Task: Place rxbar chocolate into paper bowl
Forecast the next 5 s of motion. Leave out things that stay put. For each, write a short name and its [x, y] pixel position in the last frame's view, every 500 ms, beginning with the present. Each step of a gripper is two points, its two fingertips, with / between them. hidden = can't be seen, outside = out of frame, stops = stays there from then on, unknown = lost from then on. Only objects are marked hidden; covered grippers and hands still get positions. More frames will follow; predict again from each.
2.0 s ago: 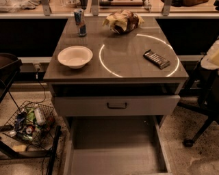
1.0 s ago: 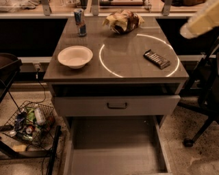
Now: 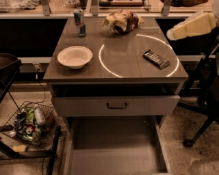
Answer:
robot gripper with yellow fingers: [168, 35]/[203, 12] [169, 47]/[210, 14] [166, 45]/[204, 16] [163, 46]/[194, 23] [161, 53]/[186, 33] [158, 59]/[181, 39] [156, 64]/[178, 45] [149, 69]/[171, 49] [144, 72]/[166, 54] [144, 71]/[165, 53] [145, 67]/[159, 54]

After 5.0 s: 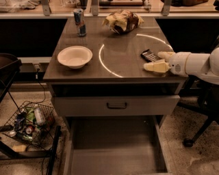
dark chocolate rxbar: [154, 59] [152, 60] [150, 58] [149, 54] [148, 50] [136, 39] [121, 34] [103, 38] [94, 41] [84, 44] [80, 44]
robot gripper with yellow fingers: [145, 67]/[159, 54] [147, 64]/[155, 56] [147, 61]/[153, 53] [146, 56]/[152, 48] [144, 52]/[151, 44] [132, 43]/[139, 33] [118, 37]/[123, 27] [101, 41]/[105, 31] [92, 44]/[95, 34] [82, 46]/[85, 36] [78, 46]/[81, 37]

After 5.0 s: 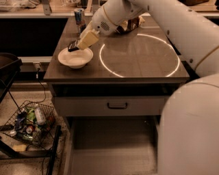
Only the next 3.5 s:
dark chocolate rxbar: [80, 44] [78, 44] [76, 45] [75, 48] [75, 51] [76, 54] [81, 58] [86, 58]
robot gripper with yellow fingers: [78, 46]/[81, 37] [77, 46]/[79, 37] [75, 47]/[77, 38] [75, 50]/[76, 41] [74, 53]/[76, 44] [73, 55]/[75, 46] [73, 56]/[75, 45] [73, 63]/[81, 36]

